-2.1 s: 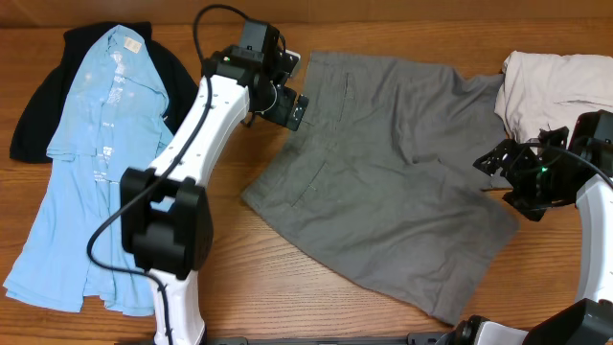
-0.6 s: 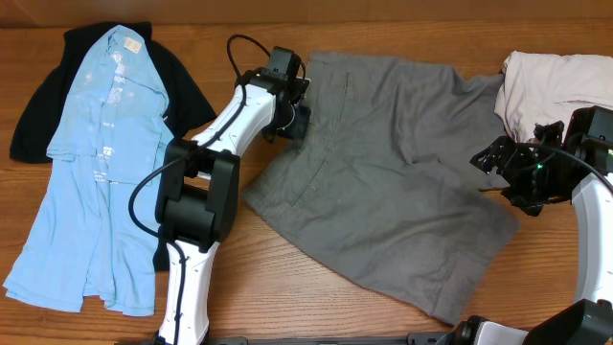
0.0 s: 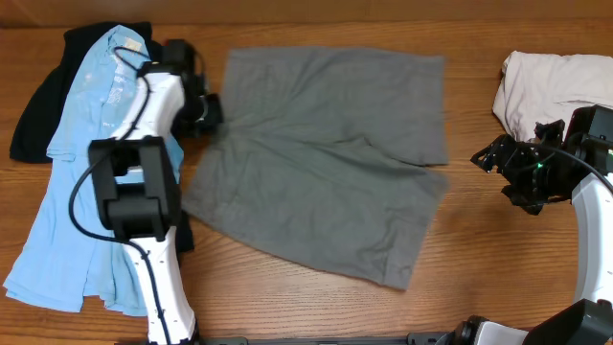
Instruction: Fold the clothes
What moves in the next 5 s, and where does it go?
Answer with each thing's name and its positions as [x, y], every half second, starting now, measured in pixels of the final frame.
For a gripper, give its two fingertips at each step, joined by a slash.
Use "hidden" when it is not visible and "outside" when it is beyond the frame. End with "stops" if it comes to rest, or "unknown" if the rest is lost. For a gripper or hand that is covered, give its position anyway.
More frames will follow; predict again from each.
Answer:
robot's left gripper: [212, 131]/[213, 131] [202, 142]/[211, 140] [186, 133]/[223, 134] [183, 201]/[220, 184] [187, 251]/[203, 207] [185, 240]/[200, 196] [184, 238]/[201, 197] [189, 231]/[203, 198] [199, 220]/[208, 200] [204, 210]/[205, 209] [204, 211]/[205, 211]
robot's right gripper: [472, 160]/[503, 189] [479, 155]/[512, 186] [473, 190]/[513, 223] [461, 203]/[497, 241] [439, 201]/[469, 234] [405, 197]/[438, 219] [403, 201]/[436, 223] [404, 201]/[437, 224] [404, 200]/[437, 223] [405, 201]/[436, 223] [410, 213]/[438, 241]

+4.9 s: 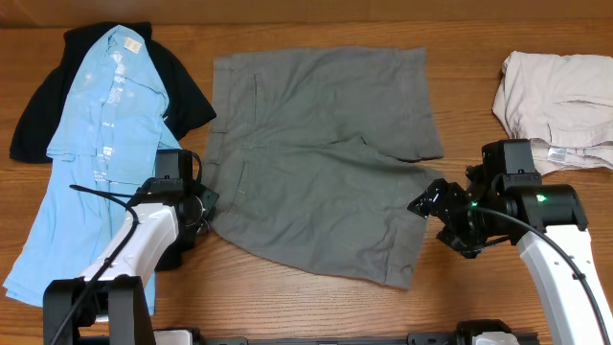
grey shorts: [319, 160] [319, 160] [319, 160] [319, 160] [320, 160] [318, 161] [312, 163] [315, 175] [315, 171] [314, 163] [314, 162]
robot's left gripper: [204, 211]/[205, 211] [204, 211]/[205, 211] [204, 211]/[205, 211] [204, 211]/[205, 211] [203, 215]/[204, 215] [198, 230]/[198, 229] [184, 217]/[184, 216] [176, 226]/[176, 226] [176, 184]/[177, 184] [191, 147]/[191, 146] [187, 145]/[193, 141]
robot's right gripper: [410, 209]/[438, 236] [412, 245]/[435, 279] [399, 263]/[421, 296] [387, 269]/[407, 293] [399, 283]/[399, 283] [424, 241]/[424, 241] [462, 211]/[462, 211] [479, 210]/[479, 210] [451, 157]/[451, 157] [426, 120]/[426, 120] [408, 104]/[414, 107]

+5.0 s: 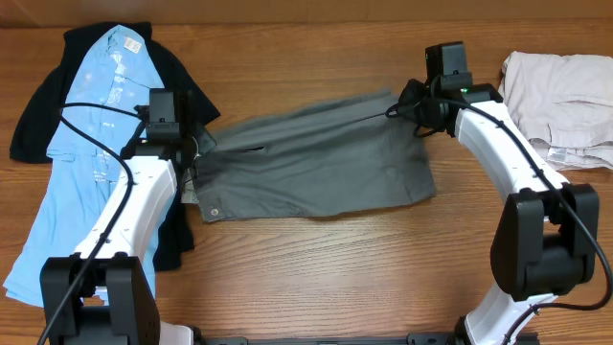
grey shorts: [314, 162] [313, 160] [306, 155] [306, 155] [306, 155] [306, 155] [310, 154] [311, 157] [312, 160] [297, 159] [280, 158]
robot's left gripper: [187, 145]/[193, 141] [157, 166]/[196, 139] [172, 165]/[216, 148] [174, 186]/[216, 169] [176, 164]/[216, 150] [186, 164]/[223, 151] [194, 159]/[230, 147] [212, 156]/[214, 156] [211, 168]/[213, 167] [196, 142]/[197, 141] [185, 124]/[187, 124]
robot's right gripper: [408, 104]/[414, 107] [405, 111]/[446, 126] [399, 113]/[444, 122] [393, 120]/[437, 128] [393, 119]/[437, 127] [393, 118]/[437, 126] [393, 117]/[437, 126] [393, 118]/[437, 126] [393, 121]/[437, 130] [403, 126]/[411, 128] [383, 162]/[383, 162]

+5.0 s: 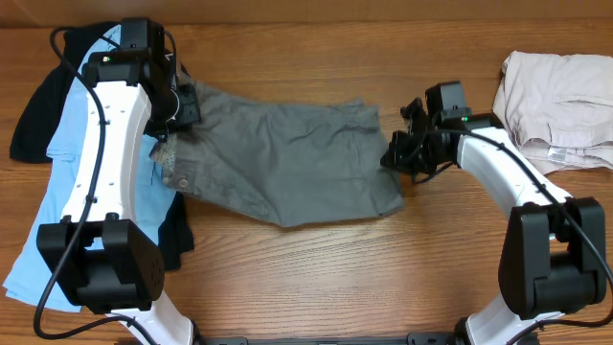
grey shorts: [280, 158] [288, 159] [297, 159] [314, 160] [331, 161] stops
robot's left gripper: [185, 124]/[187, 124] [204, 111]/[206, 111] [239, 110]/[241, 110] [310, 108]/[312, 108] [356, 131]/[357, 131] [336, 133]/[379, 139] [239, 72]/[294, 71] [180, 81]/[236, 74] stops
robot's right gripper: [383, 162]/[383, 162] [379, 177]/[379, 177] [378, 183]/[378, 183] [378, 184]/[378, 184] [378, 184]/[378, 184] [371, 179]/[384, 184] [384, 151]/[407, 162] [357, 133]/[373, 136] [347, 161]/[347, 161] [386, 180]/[388, 181] [391, 180]/[391, 180]

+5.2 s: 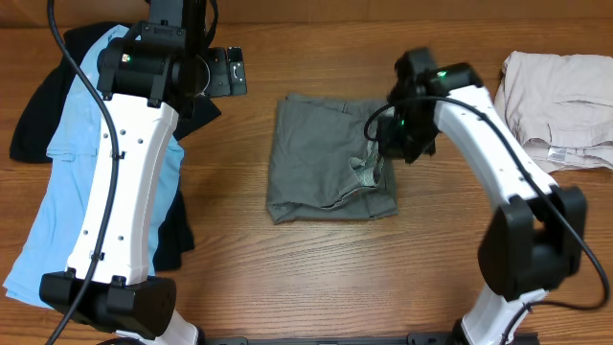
grey shorts: [331, 160] [333, 160] [334, 160] [334, 160] [334, 160] [334, 160] [334, 160] [330, 160] [325, 160] [376, 123] [428, 85]
robot's left gripper: [179, 81]/[235, 75] [185, 88]/[239, 83] [185, 89]/[239, 83] [185, 90]/[238, 84] [185, 91]/[238, 85] [185, 91]/[238, 85] [185, 90]/[238, 84] [190, 95]/[242, 90] [194, 99]/[245, 94] stops
robot's right gripper: [384, 154]/[386, 154] [335, 156]/[336, 156] [369, 192]/[373, 192] [363, 181]/[375, 183] [379, 150]/[421, 156] [376, 159]/[416, 160] [366, 162]/[402, 166] [357, 166]/[382, 169] [364, 170]/[367, 171] [389, 129]/[391, 130] [419, 86]/[420, 87]

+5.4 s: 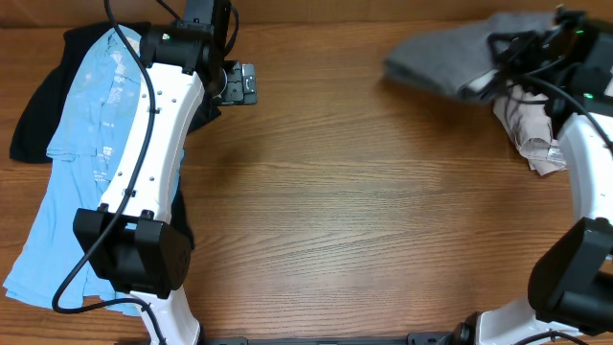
grey shorts: [469, 56] [538, 48] [561, 59] [568, 71] [568, 84] [567, 85] [569, 89] [571, 94] stops
robot's left gripper: [194, 98]/[245, 94] [192, 100]/[243, 96] [192, 98]/[243, 94] [193, 93]/[243, 89] [193, 92]/[244, 88] [194, 92]/[244, 88] [194, 92]/[244, 87] [194, 89]/[244, 84] stops
robot's right gripper: [494, 38]/[495, 40] [587, 32]/[588, 34] [609, 46]/[610, 49] outside [582, 98]/[591, 141] outside outside [568, 94]/[602, 119] [581, 77]/outside [558, 91]/[589, 122] [609, 77]/outside

